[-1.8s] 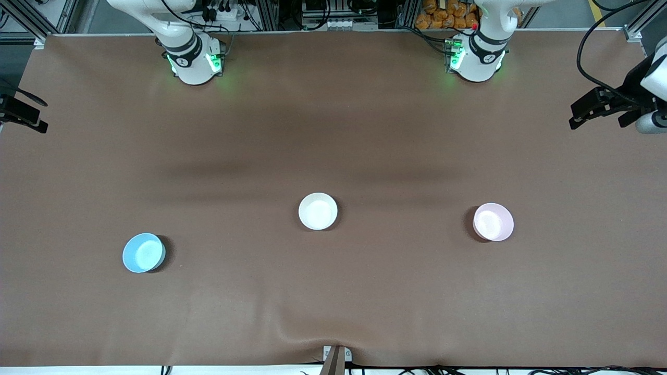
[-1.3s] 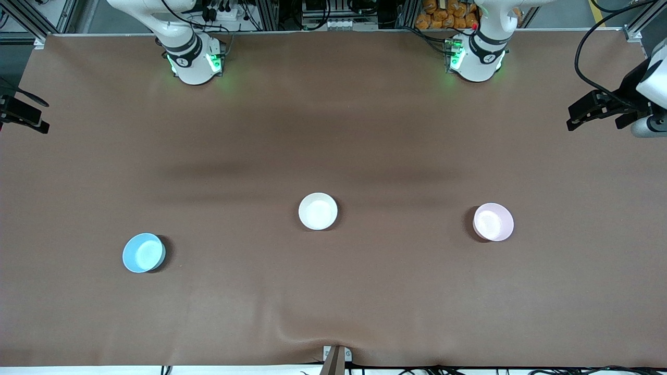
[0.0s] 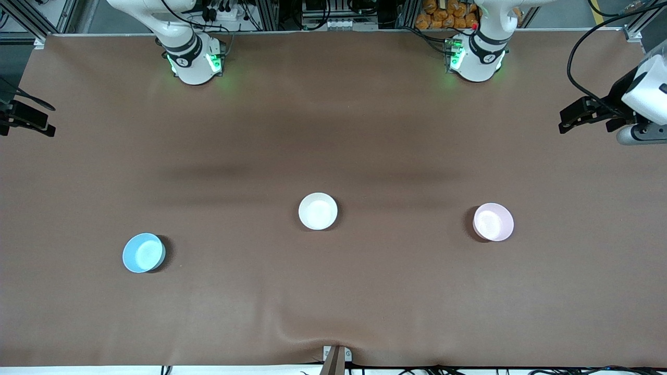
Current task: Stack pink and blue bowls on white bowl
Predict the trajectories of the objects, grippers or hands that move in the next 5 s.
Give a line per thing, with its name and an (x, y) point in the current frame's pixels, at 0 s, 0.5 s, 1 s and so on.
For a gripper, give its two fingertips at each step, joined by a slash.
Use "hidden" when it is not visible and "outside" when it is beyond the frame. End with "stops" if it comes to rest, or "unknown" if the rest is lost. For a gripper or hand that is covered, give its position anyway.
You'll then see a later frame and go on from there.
robot's left gripper: (562, 131)/(605, 128) (551, 159)/(591, 157) (530, 188)/(566, 186) (517, 199)/(549, 197) (508, 211)/(533, 209) (504, 217)/(522, 214) (509, 218)/(522, 216) (509, 220)/(521, 218) (508, 221)/(515, 219) (510, 221)/(511, 221) (505, 223)/(506, 223)
robot's right gripper: (10, 132)/(53, 133) (11, 133)/(53, 134) (16, 138)/(58, 138) (26, 145)/(67, 146) (48, 158)/(85, 158) (64, 162)/(101, 161) (50, 160)/(86, 162) stops

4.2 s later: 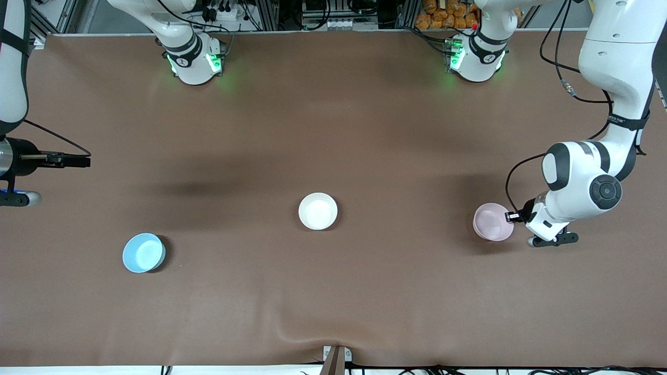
pink bowl: (493, 222) (494, 223) (483, 223) (463, 219) (436, 214) (399, 208) (361, 200) (333, 202) (322, 206) (315, 209) (316, 210)
robot's left gripper: (509, 220)/(513, 220) (510, 221)/(511, 221) (499, 221)/(500, 221) (483, 217)/(483, 217) (457, 214)/(457, 213) (417, 207)/(418, 207) (379, 198)/(380, 198) (349, 197)/(350, 197) (338, 203)/(338, 202) (332, 204)/(333, 204) (331, 203)/(332, 203)
robot's right gripper: (52, 160)/(88, 162) (52, 160)/(88, 162) (53, 161)/(89, 162) (54, 161)/(90, 163) (57, 163)/(93, 164) (63, 175)/(101, 174) (106, 217)/(140, 214) (107, 216)/(138, 213) (113, 241)/(141, 239) (122, 247)/(150, 244) (121, 252)/(147, 246)

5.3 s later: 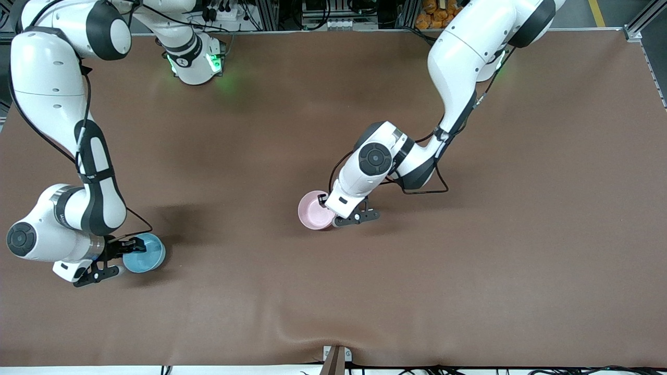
blue bowl: (144, 253) (153, 245) (190, 236) (227, 227) (274, 218) (306, 209) (311, 205) (315, 204) (317, 205) stops
robot's left gripper: (328, 206)/(339, 204) (339, 207)/(369, 200) (389, 194)/(422, 184) (444, 181)/(481, 173) (496, 159)/(537, 152) (536, 150)/(578, 144) (543, 148)/(586, 145) (549, 149)/(593, 146) (557, 147)/(601, 145) (554, 132)/(598, 130) (554, 128)/(597, 126)
robot's right gripper: (126, 254)/(144, 249) (136, 253)/(137, 253) (159, 252)/(160, 252) (211, 236)/(212, 236) (262, 221)/(263, 221) (292, 212)/(293, 212) (296, 207)/(296, 207) (300, 208)/(301, 208) (300, 207)/(303, 207) (283, 214)/(305, 211) (192, 218)/(222, 215)

